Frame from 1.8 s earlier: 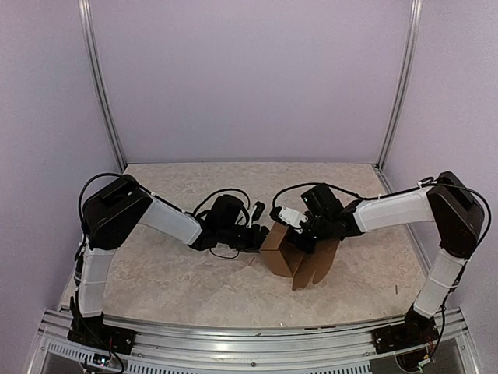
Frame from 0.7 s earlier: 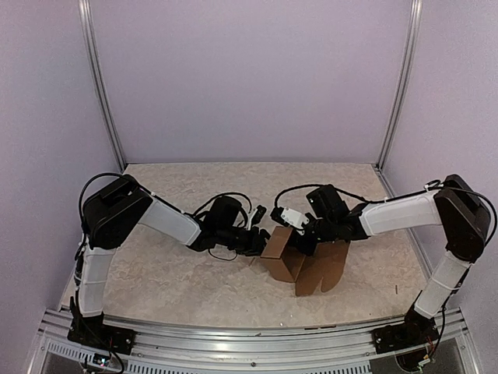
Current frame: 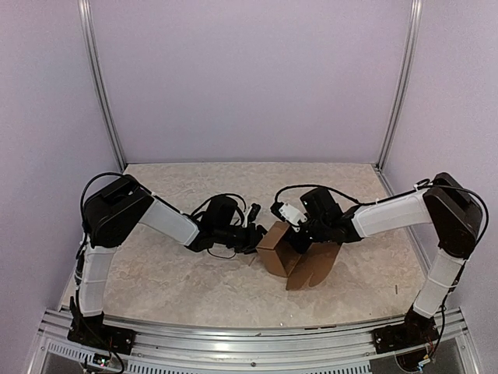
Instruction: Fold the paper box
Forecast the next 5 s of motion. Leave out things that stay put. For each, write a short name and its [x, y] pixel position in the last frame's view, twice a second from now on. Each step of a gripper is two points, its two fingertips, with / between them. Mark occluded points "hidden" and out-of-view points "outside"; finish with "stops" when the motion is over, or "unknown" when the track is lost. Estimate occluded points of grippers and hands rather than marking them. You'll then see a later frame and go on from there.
brown cardboard box: [296, 253] [296, 250] [302, 250] [298, 253] [323, 236] [347, 241] [352, 243] [352, 243] [351, 242] [334, 234] [299, 243]
robot's left gripper: [269, 247]/[277, 244] [269, 245]/[278, 241] [263, 248]/[271, 245] [261, 248]/[270, 245] [223, 233]/[237, 232] [224, 229]/[238, 231] [290, 213]/[304, 222] [315, 219]/[327, 227] [324, 231]/[330, 234] [317, 230]/[318, 230] [253, 229]/[253, 228]
robot's right gripper: [285, 236]/[286, 235] [285, 234]/[288, 231] [288, 231]/[296, 220] [285, 244]/[292, 233] [280, 207]/[296, 182] [287, 200]/[301, 174] [353, 164]/[376, 145] [386, 189]/[411, 176] [386, 200]/[411, 187] [386, 201]/[411, 189] [348, 204]/[363, 191]

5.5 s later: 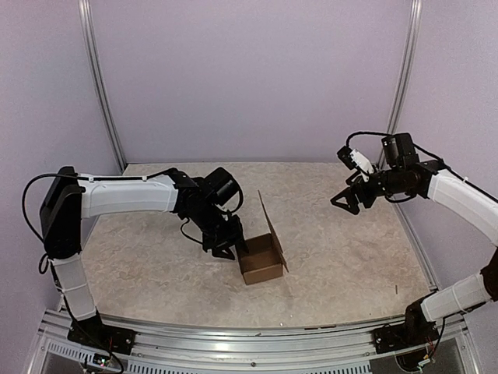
brown cardboard box: [263, 252] [277, 247] [277, 247] [277, 247] [277, 247] [277, 247] [277, 247] [279, 246] [277, 244] stops
robot's left gripper: [234, 257]/[248, 251] [214, 234]/[250, 231] [184, 191]/[209, 185] [181, 160]/[212, 158] [222, 204]/[250, 211] [222, 182]/[254, 193] [222, 203]/[253, 219] [200, 213]/[234, 220] [178, 217]/[212, 224] [187, 188]/[206, 200] [233, 202]/[245, 219]
robot's right gripper: [332, 201]/[347, 182] [337, 200]/[352, 177] [336, 194]/[351, 173] [345, 198]/[357, 172] [345, 211]/[353, 182] [345, 194]/[359, 170] [312, 181]/[321, 168] [288, 218]/[296, 207] [292, 212]/[293, 211] [285, 215]/[285, 214] [284, 217]/[284, 217]

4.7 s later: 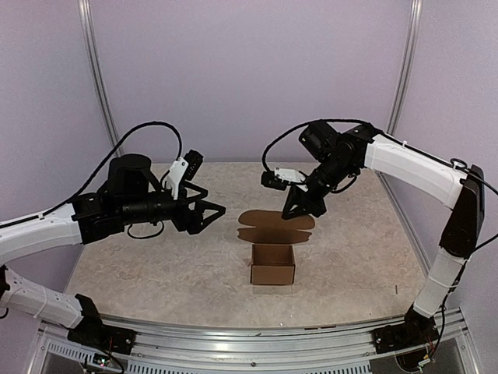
robot's left gripper: [207, 193]/[224, 210] [240, 201]/[249, 215] [253, 206]/[259, 214] [262, 196]/[272, 202] [228, 198]/[244, 212] [224, 194]/[236, 207] [247, 203]/[255, 218] [262, 216]/[266, 230] [251, 203]/[257, 223] [236, 201]/[244, 215] [247, 213]/[252, 228]
robot's right gripper: [284, 217]/[284, 217] [284, 216]/[284, 215] [287, 210]/[287, 210] [288, 203]/[288, 202] [291, 210]/[291, 209] [291, 210]/[291, 210] [289, 211]/[289, 211] [288, 214]/[288, 213] stops

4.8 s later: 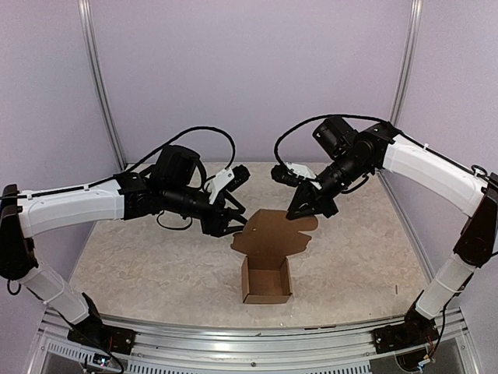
brown cardboard box: [270, 254] [273, 255] [277, 262] [277, 266] [274, 262] [273, 256] [273, 257] [275, 258] [277, 258] stops
robot's left gripper: [244, 211]/[250, 226] [256, 216]/[259, 230] [271, 227]/[271, 230] [273, 229]/[273, 230] [261, 228]/[261, 229] [259, 222]/[260, 224] [259, 220]/[260, 221] [261, 219]/[262, 220] [267, 222]/[267, 223] [270, 221]/[271, 222] [271, 221]/[272, 222]
robot's right gripper: [289, 216]/[289, 216] [289, 217]/[289, 217] [293, 224]/[293, 223] [301, 219]/[299, 215] [321, 215]/[321, 209] [311, 222]/[311, 215] [309, 229]/[307, 219] [303, 226]/[303, 216] stops

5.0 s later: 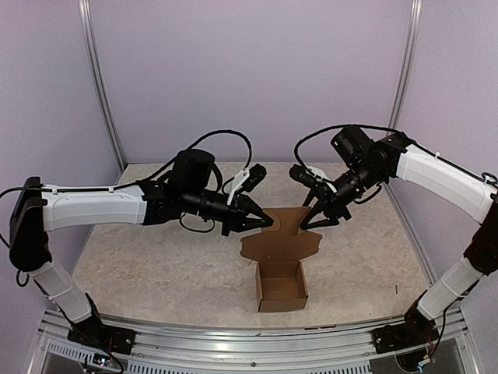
brown cardboard box: [281, 259] [282, 259] [282, 258] [283, 258] [284, 257] [282, 262] [280, 260] [283, 256] [286, 255] [292, 250] [293, 244]
robot's left gripper: [272, 222]/[272, 223] [272, 221]/[272, 222] [273, 220]/[273, 221] [273, 221]/[274, 224] [275, 223]/[275, 224] [275, 228]/[275, 229] [272, 224]/[274, 231] [233, 236]/[240, 251] [253, 240]/[258, 250] [270, 229]/[270, 230] [270, 230]/[277, 233]
robot's right gripper: [302, 227]/[299, 217] [301, 220]/[301, 220] [301, 219]/[301, 219] [301, 220]/[300, 219] [302, 218]/[300, 211] [292, 219]/[291, 209] [293, 219]/[293, 219] [296, 218]/[296, 217] [297, 219]/[297, 219] [303, 208]/[303, 208] [303, 203]/[303, 202]

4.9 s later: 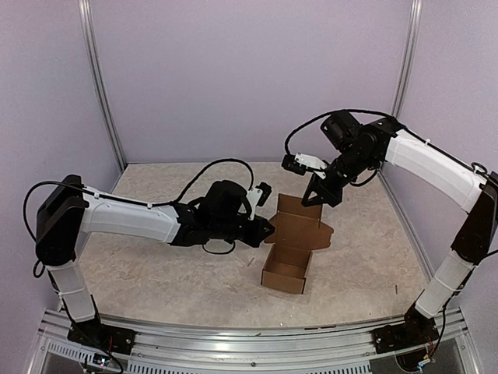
brown cardboard box: [293, 244] [290, 245] [289, 245] [291, 248] [292, 251] [292, 253] [290, 254] [288, 251] [286, 240] [287, 240] [287, 233]
robot's left gripper: [272, 229]/[274, 230] [239, 213]/[250, 225] [239, 222]/[246, 232] [257, 225]/[261, 238] [271, 233]/[272, 243] [275, 240]/[275, 243] [279, 244]/[279, 244] [272, 241]/[272, 242] [268, 226]/[268, 227] [270, 227]/[271, 228] [269, 219]/[270, 220]
robot's right gripper: [304, 204]/[304, 203] [302, 209]/[302, 209] [303, 207]/[302, 206] [301, 203]/[301, 203] [301, 207]/[301, 207] [302, 210]/[302, 209] [303, 211]/[303, 211] [336, 174]/[336, 166] [320, 211]/[321, 202] [314, 215]/[314, 205] [310, 217]/[312, 207]

